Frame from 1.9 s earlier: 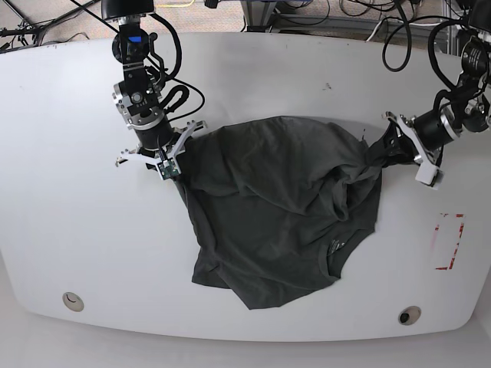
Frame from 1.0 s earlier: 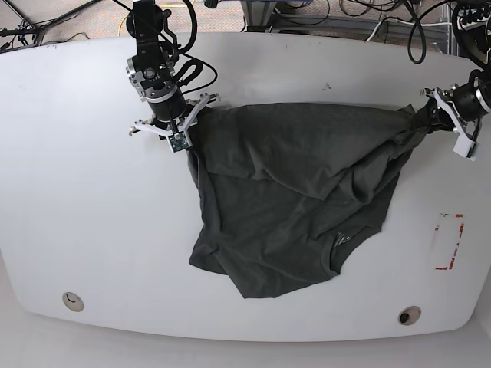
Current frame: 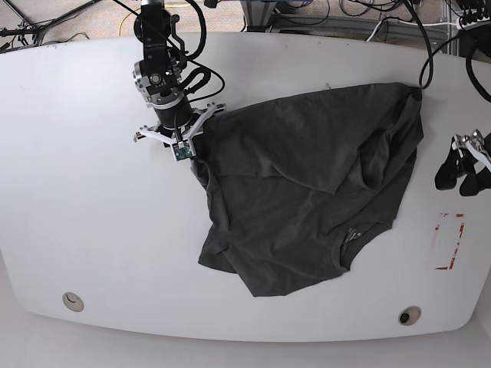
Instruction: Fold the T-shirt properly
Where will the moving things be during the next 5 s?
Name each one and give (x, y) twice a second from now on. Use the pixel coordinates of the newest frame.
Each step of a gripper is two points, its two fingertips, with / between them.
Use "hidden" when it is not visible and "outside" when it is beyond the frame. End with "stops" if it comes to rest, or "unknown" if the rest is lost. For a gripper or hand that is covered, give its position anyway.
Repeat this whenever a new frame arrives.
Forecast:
robot's left gripper: (459, 195)/(438, 188) (463, 228)/(442, 228) (445, 217)/(424, 211) (418, 185)/(395, 171) (403, 138)/(380, 124) (395, 114)/(372, 102) (399, 113)/(376, 102) (399, 113)/(376, 102) (400, 113)/(377, 102) (401, 118)/(377, 106) (432, 128)/(408, 121)
robot's right gripper: (195, 156)/(193, 157) (197, 164)/(195, 164) (210, 162)/(178, 170) (224, 204)/(186, 213) (243, 249)/(210, 260) (216, 257)/(186, 263) (209, 237)/(180, 243) (233, 235)/(203, 241) (232, 246)/(201, 250) (249, 236)/(219, 240) (243, 231)/(226, 233)

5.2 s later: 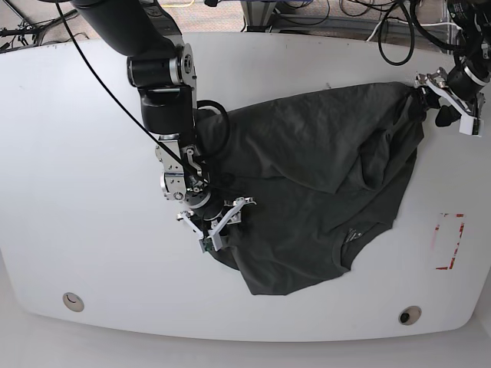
dark grey T-shirt: (305, 182) (305, 182) (301, 184) (296, 186) (290, 188) (282, 236) (273, 286) (265, 334) (275, 304) (279, 262) (274, 209)
robot's left gripper: (439, 129)/(416, 125) (441, 123)/(421, 123) (422, 126)/(402, 122) (405, 123)/(405, 123) (410, 168)/(409, 168) (439, 265)/(439, 265) (470, 364)/(469, 364) outside outside (453, 232)/(452, 231) (448, 150)/(447, 150)
robot's right gripper: (242, 231)/(227, 233) (235, 230)/(234, 231) (236, 230)/(234, 230) (232, 230)/(230, 230) (217, 261)/(215, 261) (183, 306)/(181, 307) outside outside outside (138, 250)/(136, 250) (157, 173)/(156, 173)

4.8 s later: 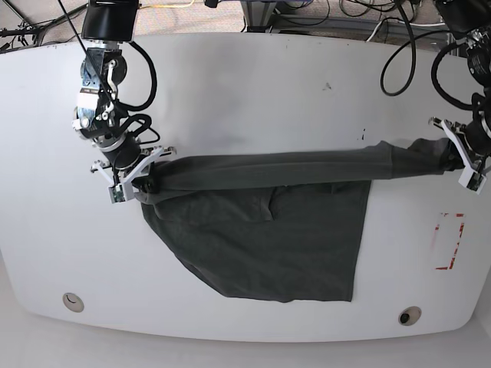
dark grey T-shirt: (272, 216) (278, 194) (282, 188) (285, 181) (287, 177) (287, 177) (287, 177) (289, 177) (290, 176) (289, 171) (290, 169)
robot's left gripper: (444, 169)/(443, 169) (451, 126)/(450, 126) (450, 113)/(449, 113) (454, 112)/(453, 112) (454, 112)/(453, 112) (454, 108)/(453, 108) (453, 106)/(453, 106) (453, 106)/(452, 106) (453, 107)/(452, 106) (453, 114)/(452, 114) (460, 174)/(434, 162)
robot's right gripper: (153, 192)/(152, 192) (167, 144)/(166, 144) (174, 130)/(173, 130) (186, 120)/(156, 124) (189, 150)/(157, 156) (189, 164)/(159, 167) (190, 165)/(162, 166) (204, 166)/(180, 169) (193, 164)/(189, 165) (192, 155)/(190, 155) (193, 147)/(190, 148)

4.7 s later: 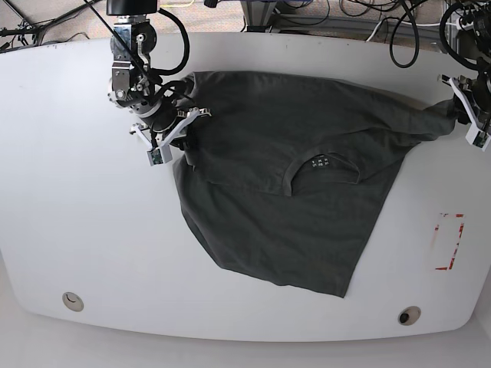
dark grey T-shirt: (289, 169) (290, 168) (291, 167) (292, 166) (292, 166) (293, 164) (304, 164) (321, 170) (340, 189) (361, 212) (383, 218)
robot's left gripper: (457, 128)/(448, 124) (462, 199)/(435, 190) (417, 240)/(392, 237) (387, 228)/(364, 229) (360, 231)/(345, 231) (341, 227)/(340, 227) (373, 218)/(373, 218) (401, 207)/(400, 207) (447, 217)/(446, 216) (486, 244)/(485, 244) outside
robot's right gripper: (193, 149)/(190, 149) (194, 146)/(191, 147) (200, 144)/(197, 145) (198, 150)/(196, 150) (198, 155)/(195, 155) (199, 149)/(196, 150) (188, 161)/(185, 162) (172, 214)/(169, 215) (167, 265)/(164, 265) (149, 309)/(134, 311) (140, 335)/(119, 337)

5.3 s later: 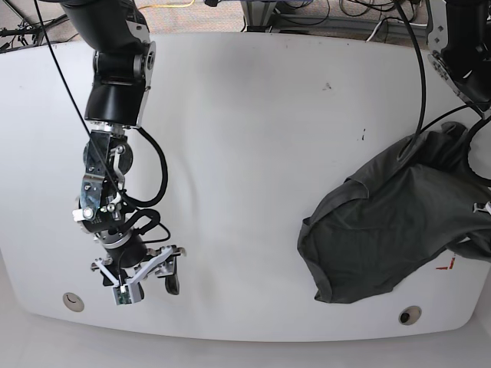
dark grey T-shirt: (397, 217) (395, 216) (394, 214) (397, 209) (400, 204) (400, 202) (401, 201) (403, 199) (403, 196) (407, 192) (408, 190)
robot's left gripper: outside outside outside outside (488, 120)/(487, 120) (468, 116)/(467, 115) (464, 103)/(463, 103) (473, 121)/(465, 118) outside/(487, 174) (427, 220)/(402, 210) (384, 193)/(361, 184)
robot's right gripper: (168, 299)/(138, 302) (233, 247)/(207, 248) (264, 237)/(240, 235) (274, 240)/(254, 233) (294, 221)/(274, 216) (297, 219)/(276, 215) (330, 205)/(306, 207) (341, 195)/(317, 201) (339, 198)/(315, 204) (335, 196)/(311, 203) (322, 190)/(298, 198)

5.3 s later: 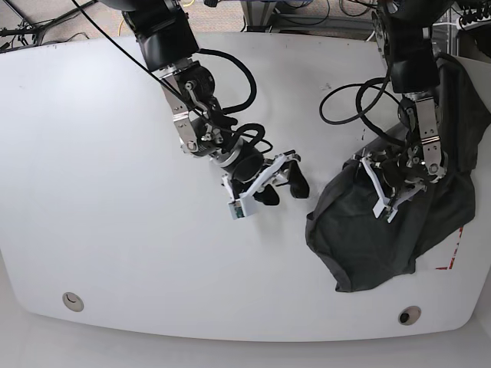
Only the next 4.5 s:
dark grey T-shirt: (408, 189) (365, 182) (330, 177) (327, 174) stops
robot's left gripper: (378, 191)/(356, 181) (319, 183)/(298, 168) (271, 164)/(253, 146) (287, 167)/(268, 149) (317, 200)/(294, 181) (410, 193)/(384, 182) (469, 155)/(445, 152) (458, 139)/(437, 139) (442, 132)/(422, 131) (434, 135)/(415, 134)
robot's right gripper: (307, 198)/(283, 204) (278, 203)/(253, 210) (239, 209)/(214, 212) (195, 210)/(172, 207) (205, 206)/(183, 202) (227, 204)/(205, 200) (230, 205)/(208, 202) (244, 201)/(224, 199) (234, 195)/(233, 195) (234, 195)/(234, 195)

